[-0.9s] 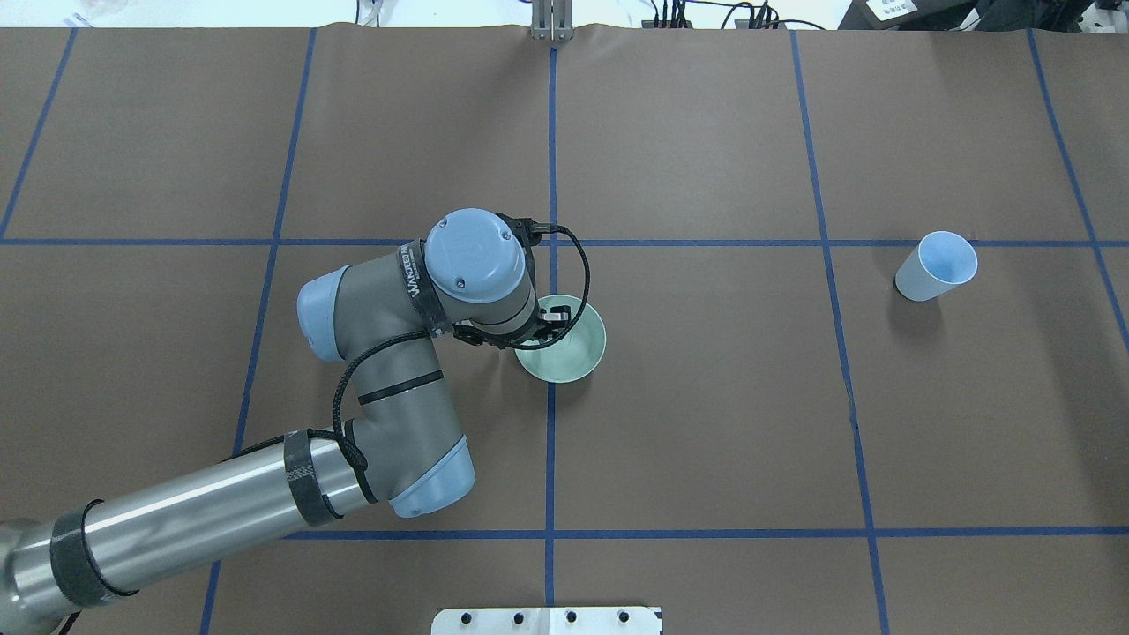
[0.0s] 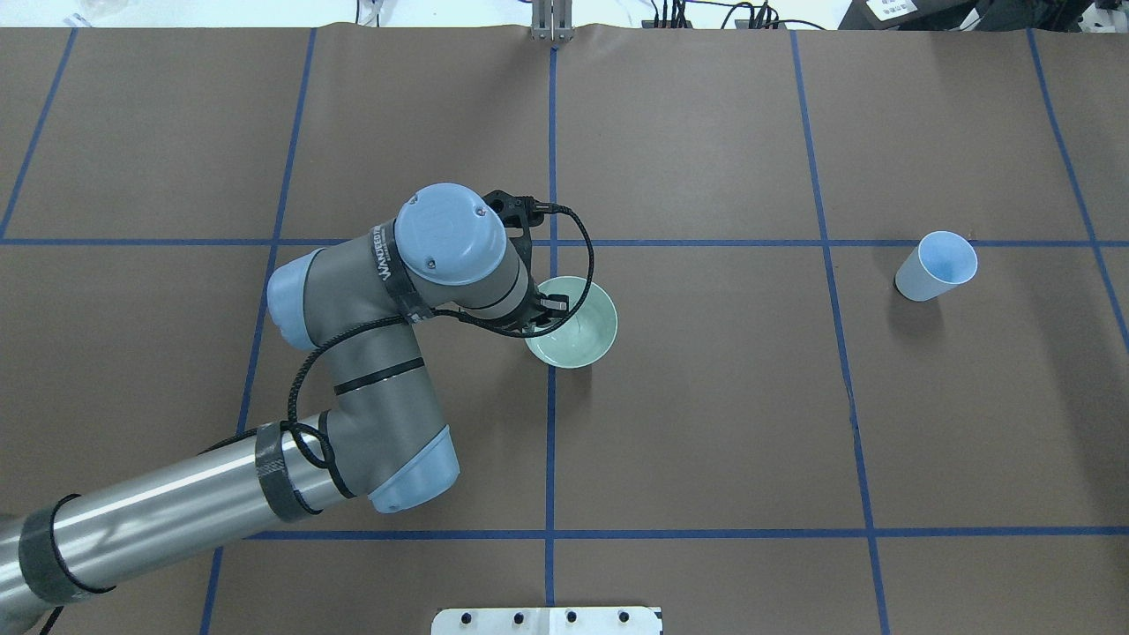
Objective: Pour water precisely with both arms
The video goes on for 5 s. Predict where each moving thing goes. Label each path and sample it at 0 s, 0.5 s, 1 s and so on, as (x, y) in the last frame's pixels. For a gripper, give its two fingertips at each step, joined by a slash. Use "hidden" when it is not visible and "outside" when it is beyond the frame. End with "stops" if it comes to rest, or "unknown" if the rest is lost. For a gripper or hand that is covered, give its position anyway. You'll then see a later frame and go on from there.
pale green bowl: (571, 323) (421, 315) (270, 306) (164, 301) (141, 300) (129, 300) stops
robot's left gripper: (525, 325)/(526, 325) (387, 305)/(389, 305) (217, 293)/(218, 294) (136, 288)/(138, 289) (110, 281)/(112, 282) (101, 277)/(111, 283) (34, 221)/(84, 246) outside outside outside outside

